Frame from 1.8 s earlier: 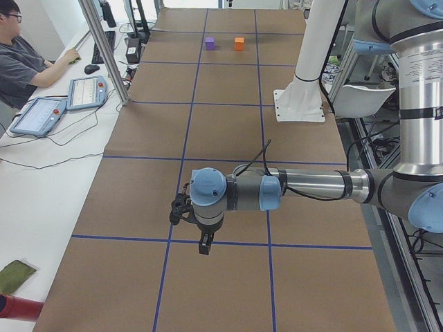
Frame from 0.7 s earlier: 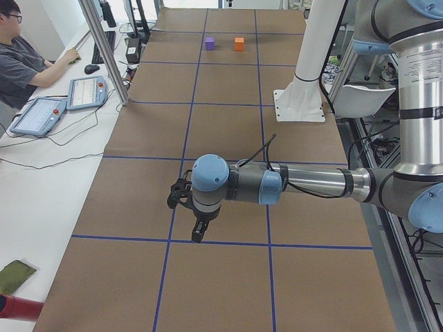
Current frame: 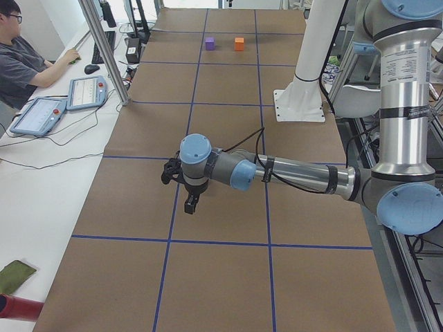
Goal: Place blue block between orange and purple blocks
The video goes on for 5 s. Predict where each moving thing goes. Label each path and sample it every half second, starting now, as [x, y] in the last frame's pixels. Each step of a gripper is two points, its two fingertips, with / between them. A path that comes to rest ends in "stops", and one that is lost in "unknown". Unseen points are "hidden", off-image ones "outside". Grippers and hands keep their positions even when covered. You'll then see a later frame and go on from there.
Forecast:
light blue block: hidden [199, 179] [199, 179] [199, 179] [199, 170] [201, 148] [202, 127] [214, 105] [218, 100] stops
robot's left gripper: [192, 213]/[202, 192] [199, 187]/[205, 169] [201, 182]/[205, 165] [198, 188]/[202, 172] [199, 189]/[204, 174] [196, 170]/[198, 161] [204, 134]/[205, 126] [216, 110]/[216, 103] [221, 105]/[221, 99] [217, 103]/[219, 93] [202, 109]/[207, 97]

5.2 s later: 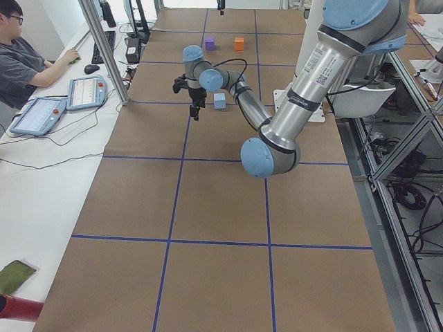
light blue block: [219, 101] [219, 101] [219, 101] [219, 101] [219, 101] [219, 101] [219, 100] [219, 76] [220, 52] [221, 38] [222, 36]
robot's left gripper: [196, 122]/[203, 110] [174, 172]/[187, 157] [178, 233]/[188, 210] [186, 241]/[196, 217] [186, 241]/[196, 217] [186, 241]/[196, 217] [189, 243]/[198, 219] [191, 242]/[199, 218] stops
robot's right gripper: [222, 17]/[219, 13] [219, 37]/[218, 31] [223, 70]/[223, 63] [221, 91]/[221, 82] [220, 100]/[219, 91] [220, 106]/[219, 96] [220, 107]/[219, 100] [215, 87]/[215, 81] [218, 57]/[217, 52] [223, 41]/[222, 37] [223, 40]/[223, 36]

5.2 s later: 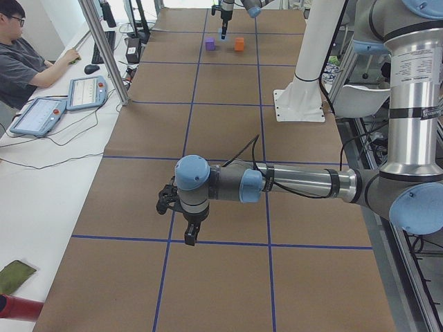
light blue block: [223, 35] [223, 39] [223, 42] stops
robot's left gripper: [194, 240]/[202, 216] [194, 240]/[202, 216] [194, 240]/[202, 216] [195, 240]/[202, 216] [195, 240]/[202, 216] [195, 240]/[202, 215] [195, 239]/[203, 215] [195, 239]/[203, 215] [193, 238]/[202, 213] [191, 230]/[200, 206] [193, 231]/[202, 207]
robot's right gripper: [222, 42]/[223, 38] [223, 44]/[223, 41] [224, 48]/[225, 44] [224, 49]/[225, 43] [224, 40]/[224, 35] [224, 21]/[222, 16] [227, 10]/[225, 4] stops

